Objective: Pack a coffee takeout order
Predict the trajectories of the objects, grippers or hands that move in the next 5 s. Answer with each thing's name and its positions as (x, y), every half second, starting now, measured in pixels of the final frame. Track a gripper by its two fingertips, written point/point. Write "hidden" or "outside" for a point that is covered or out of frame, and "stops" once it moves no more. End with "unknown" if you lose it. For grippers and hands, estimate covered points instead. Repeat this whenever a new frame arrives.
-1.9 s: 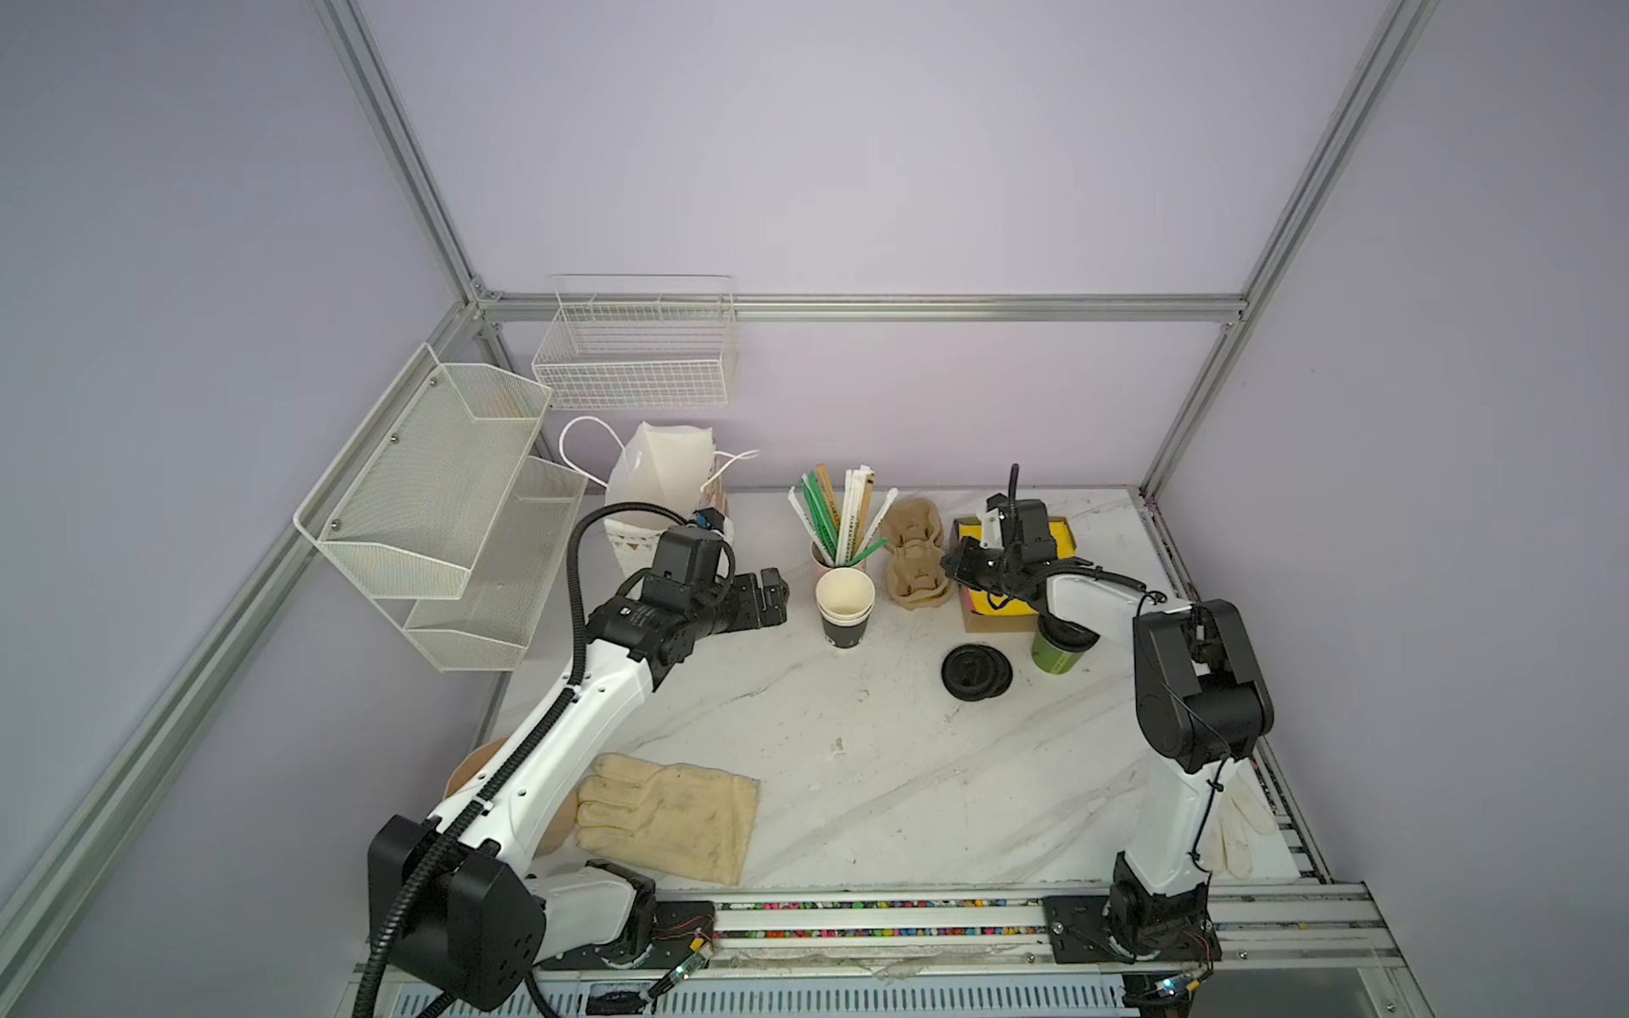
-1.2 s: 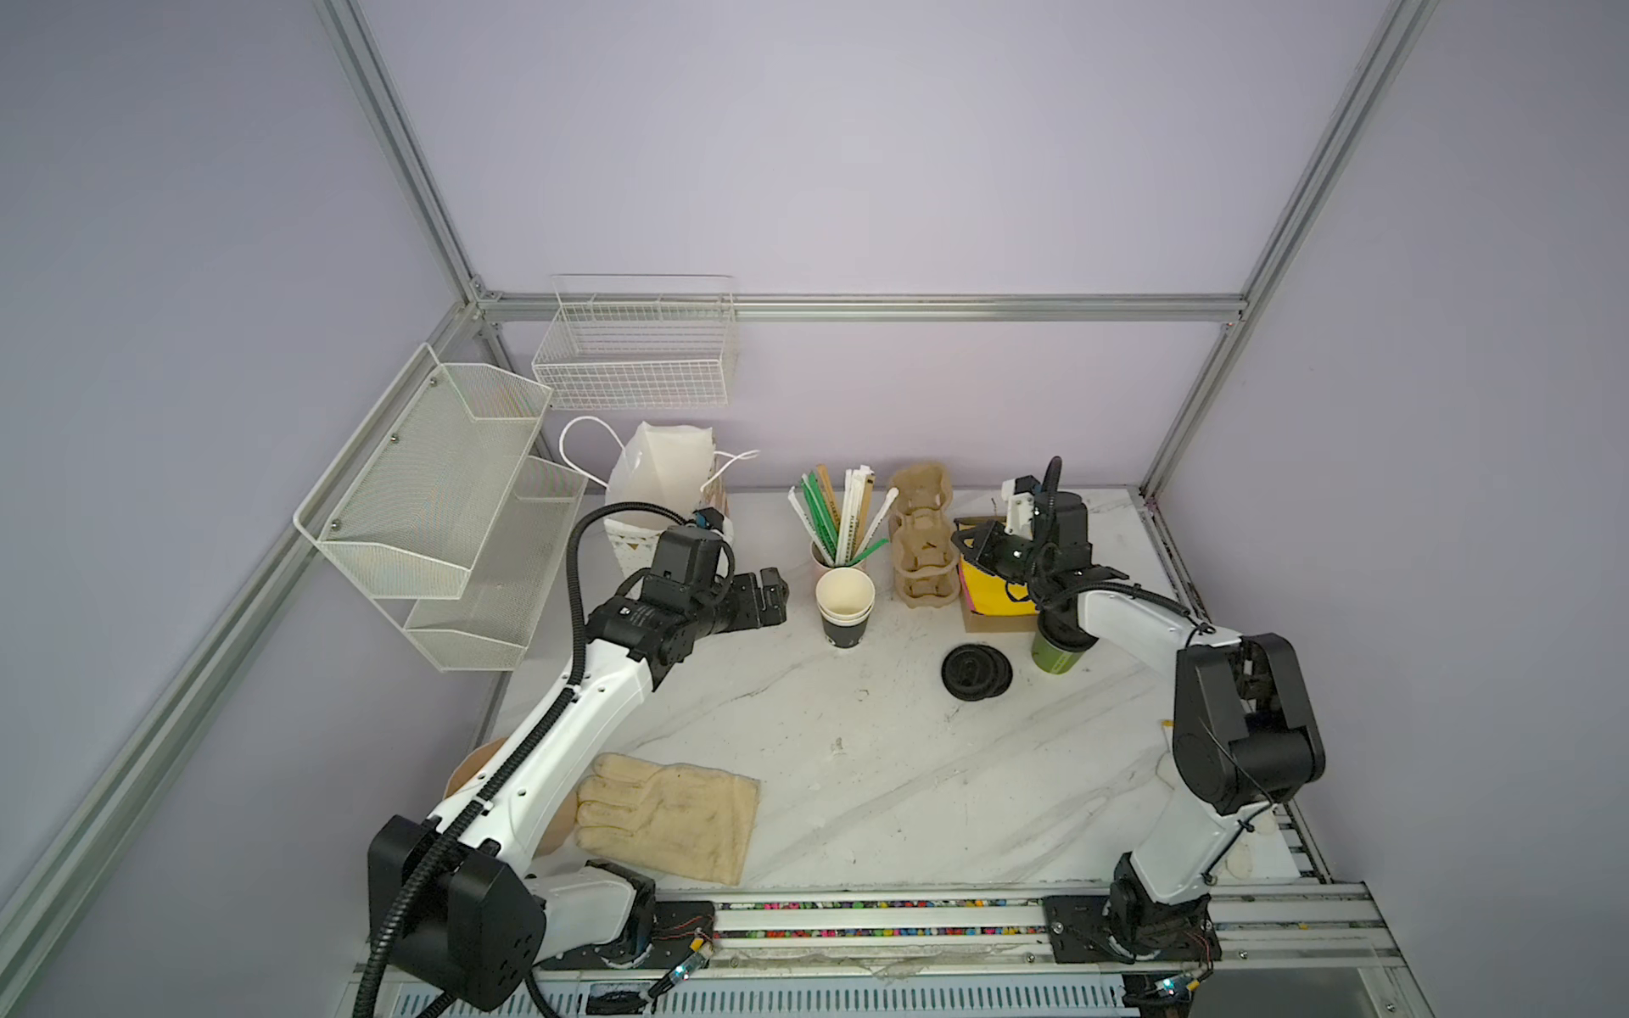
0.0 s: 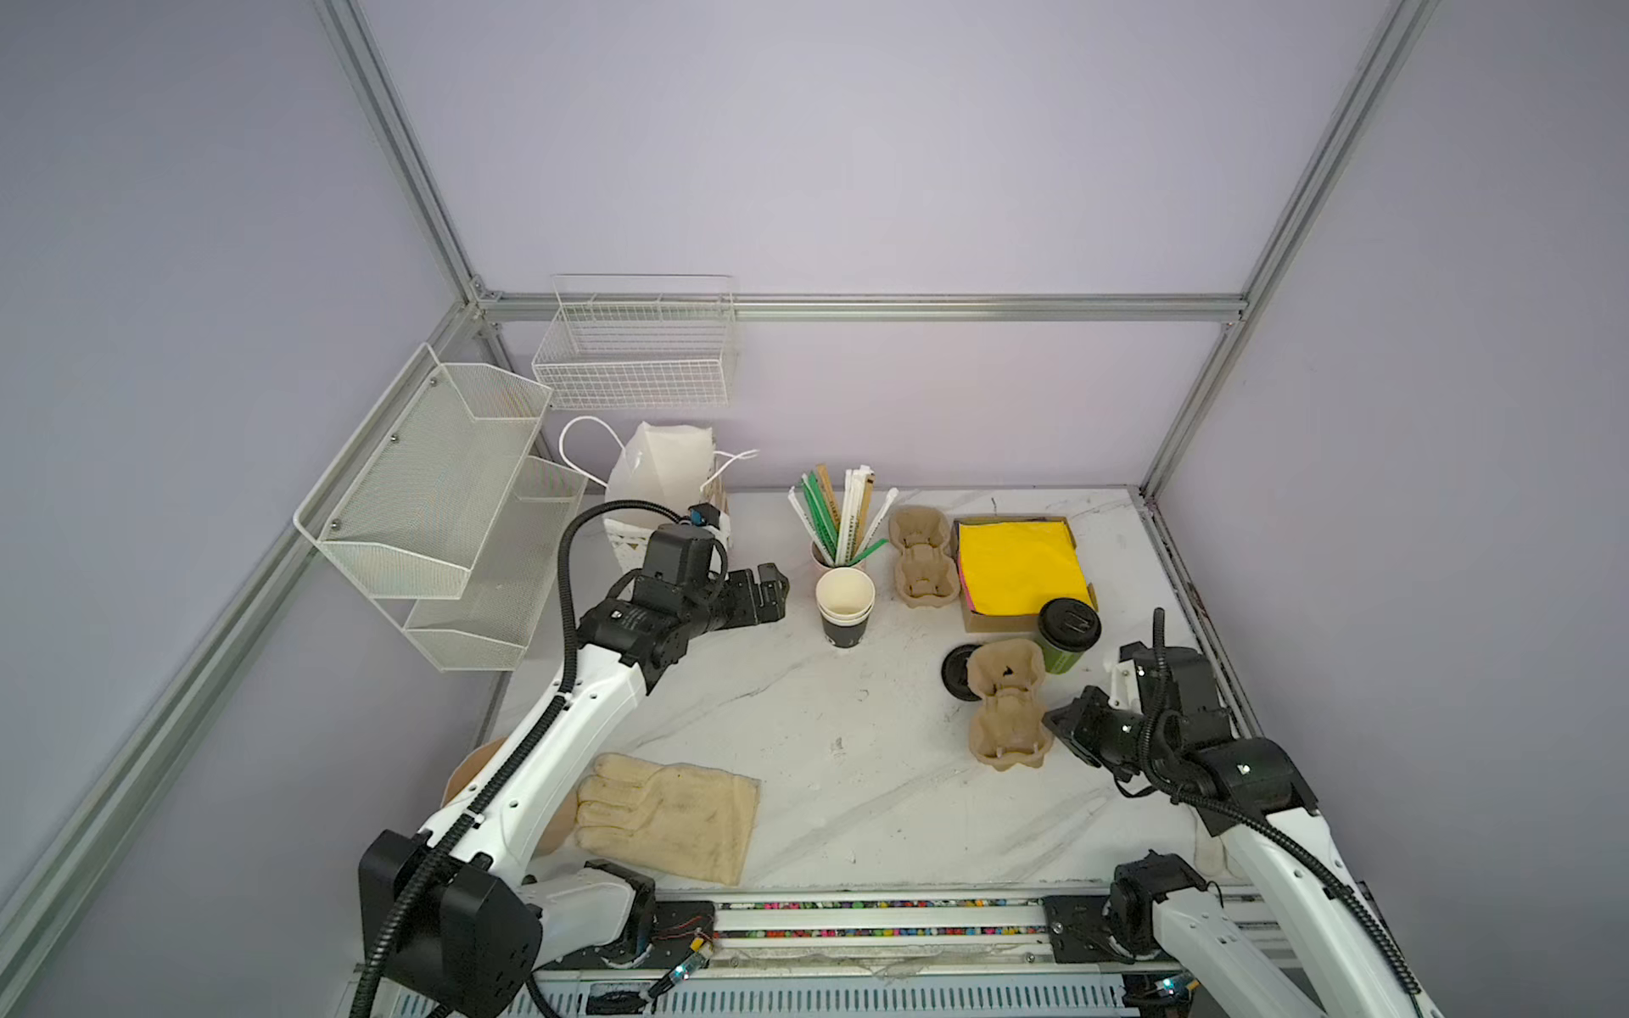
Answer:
brown pulp cup carrier: (1005, 702) (1003, 738) stops
robot's left gripper: (724, 594)/(786, 584) (724, 593)/(786, 584) (724, 595)/(786, 585) (725, 596)/(787, 586) (725, 596)/(787, 585) (724, 596)/(786, 585) (688, 565)/(754, 547) (600, 508)/(670, 479) (569, 514)/(636, 489) (591, 510)/(641, 491) (602, 507)/(641, 493)
robot's right gripper: (1045, 718)/(1047, 720) (1042, 768)/(1044, 770) (1032, 752)/(1034, 754) (1035, 739)/(1037, 741) (1044, 741)/(1046, 743) (1036, 689)/(1079, 720) (1017, 607)/(1071, 637) (993, 596)/(1047, 619) (970, 594)/(1025, 610) stops

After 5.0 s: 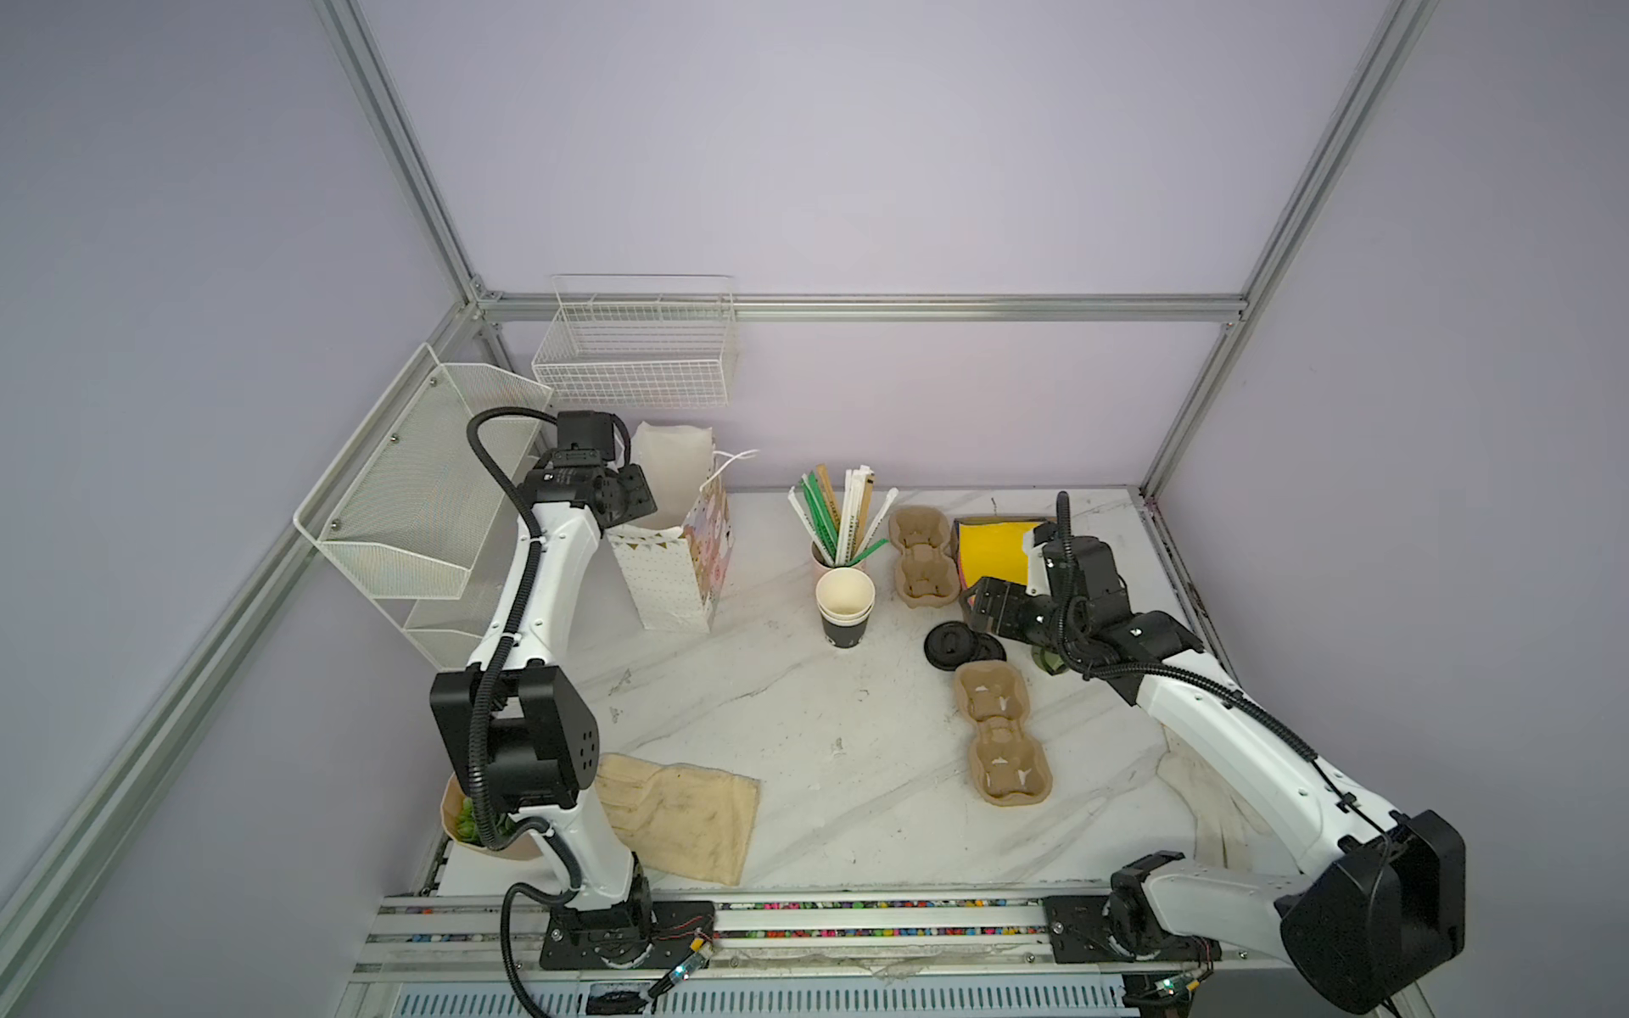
white paper bag with handles: (669, 522) (669, 522) (673, 522) (673, 508) (683, 501) (730, 548) (796, 623) (849, 690) (860, 692) (870, 683) (868, 676)
robot's left gripper: (602, 508)/(641, 494) (607, 500)/(635, 490) (619, 498)/(628, 495) (621, 488)/(623, 487) (633, 487)/(635, 486) (648, 529)/(651, 529) (715, 615)/(718, 614) (769, 666)/(771, 665) (792, 666)/(794, 665) (801, 666)/(804, 665) (800, 672)/(826, 665)
robot's right gripper: (960, 598)/(1013, 611) (956, 600)/(1008, 612) (954, 601)/(1005, 612) (947, 606)/(998, 616) (942, 608)/(994, 618) (942, 608)/(994, 617) (947, 605)/(1000, 614) (960, 594)/(1014, 605) (968, 630)/(1021, 645) (943, 672)/(992, 687) (931, 672)/(980, 687)

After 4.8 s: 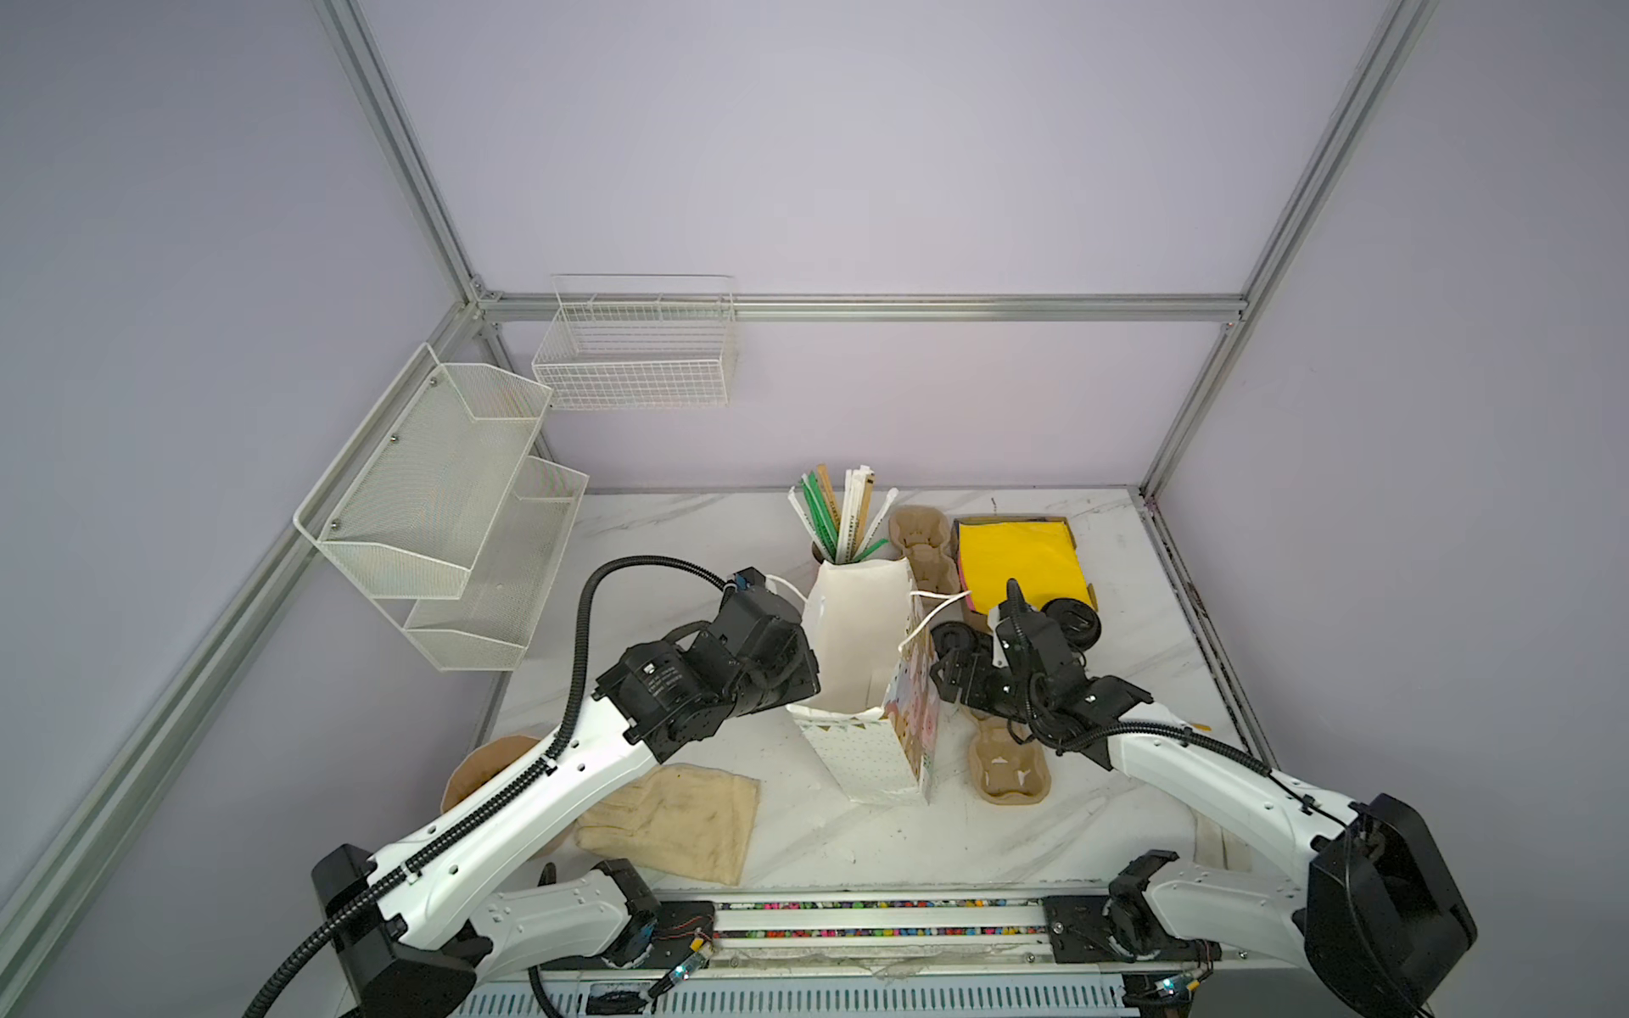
robot's left gripper: (798, 669)/(817, 664) (817, 665)/(846, 659) (833, 655)/(865, 649) (820, 643)/(861, 639) (794, 627)/(840, 626) (740, 601)/(815, 606) (695, 575)/(776, 586) (666, 571)/(750, 585) (656, 581)/(741, 595) stops
robot's right gripper: (933, 671)/(981, 686) (933, 670)/(982, 686) (930, 659)/(980, 675) (928, 638)/(978, 654) (948, 618)/(1004, 635) (970, 631)/(1033, 645) (975, 684)/(1039, 696) (969, 718)/(1032, 730) stops

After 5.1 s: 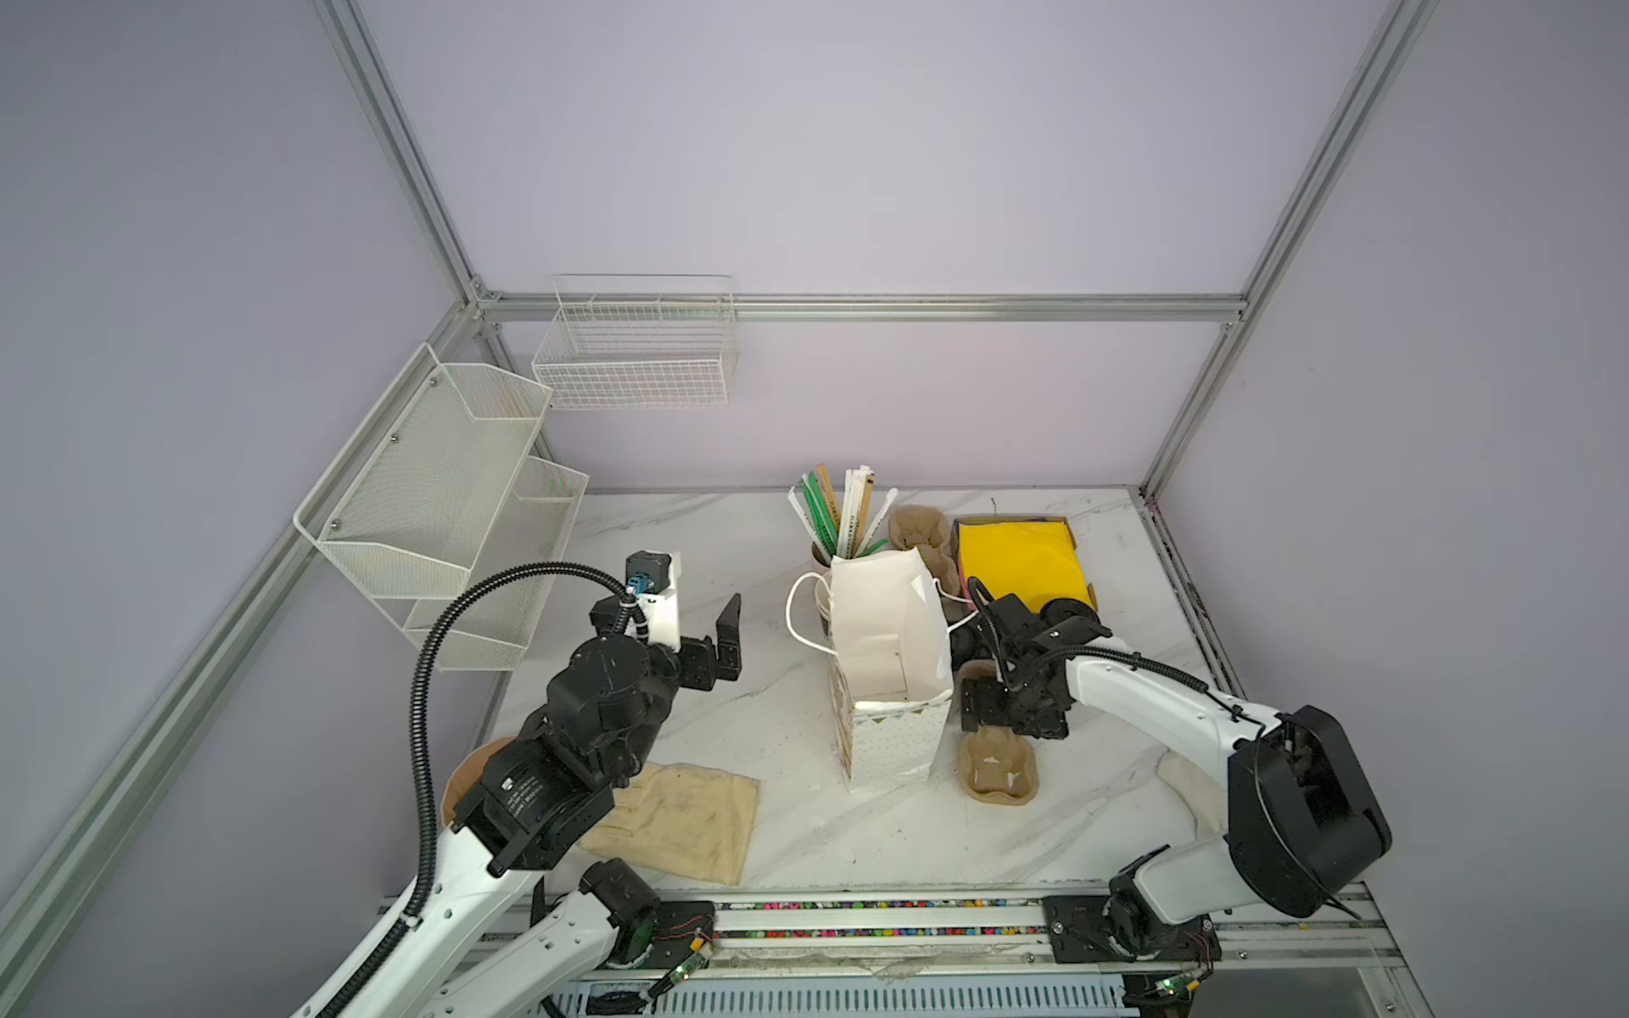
brown pulp cup carrier: (995, 733) (995, 730) (991, 728) (994, 728) (1000, 723) (1015, 716) (1027, 687) (1047, 616) (1055, 555) (993, 578) (930, 601)
robot's right gripper: (966, 724)/(1028, 730) (964, 721)/(1019, 728) (963, 726)/(1017, 730) (968, 725)/(1015, 728) (974, 721)/(1024, 724) (987, 711)/(1039, 715) (998, 683)/(1053, 689) (1018, 613)/(1078, 620) (1025, 542)/(1088, 547) (933, 527)/(991, 525) (861, 586)/(918, 577)

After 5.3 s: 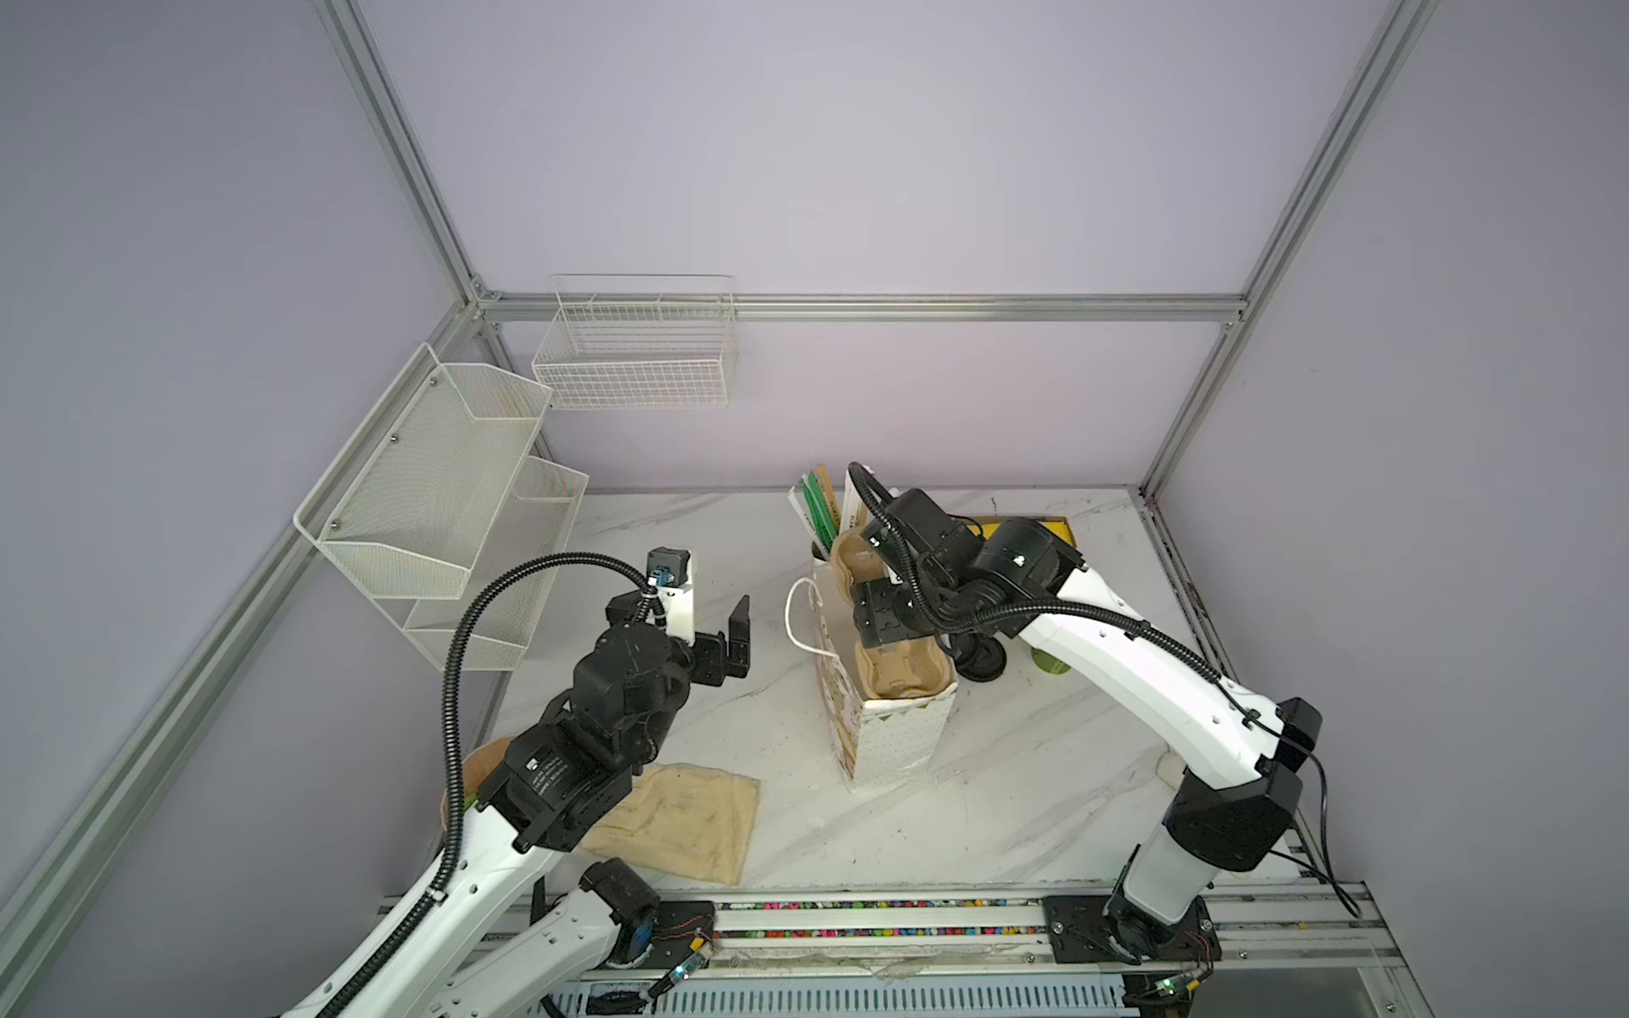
brown pulp cup carrier: (888, 616) (891, 637) (893, 652) (896, 659) (899, 666) (905, 677) (910, 692) (910, 705) (907, 714) stops
white paper bag with handles: (883, 664) (890, 673) (893, 681) (895, 685) (897, 690) (902, 700) stops
robot's right gripper: (856, 620)/(911, 610) (855, 647)/(909, 636) (859, 659)/(913, 649) (859, 673)/(912, 662) (861, 663)/(915, 653) (872, 695)/(926, 683) (877, 709)/(929, 695) (878, 723)/(928, 708) (878, 737)/(926, 720) stops

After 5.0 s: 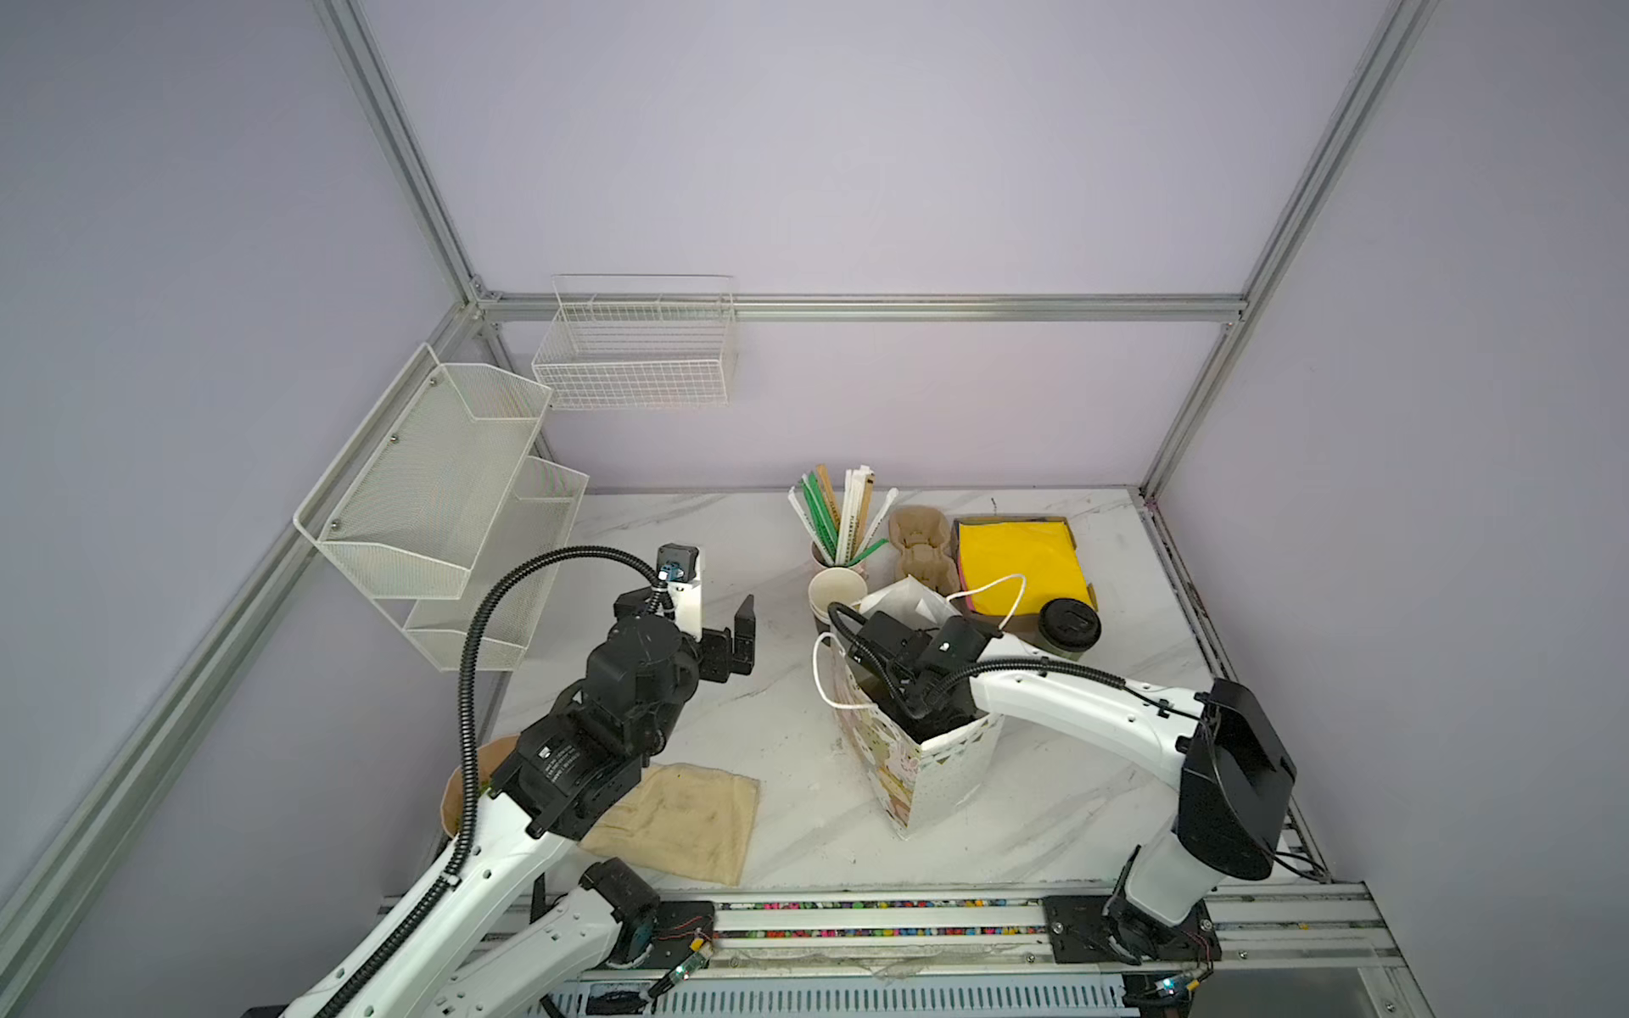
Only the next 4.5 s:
robot's left gripper: (669, 584)/(751, 599) (670, 584)/(751, 599) (674, 584)/(754, 600) (678, 585)/(757, 600) (686, 586)/(764, 603) (703, 593)/(779, 610) (726, 604)/(796, 617) (771, 596)/(825, 611) (798, 599)/(837, 614) (773, 611)/(829, 627)
robot's right gripper: (876, 746)/(934, 726) (863, 725)/(926, 704) (852, 705)/(915, 684) (845, 689)/(909, 667) (849, 652)/(915, 628) (875, 599)/(947, 579) (954, 538)/(1035, 537) (991, 545)/(1062, 554) (1047, 541)/(1117, 565) (1046, 576)/(1111, 604)

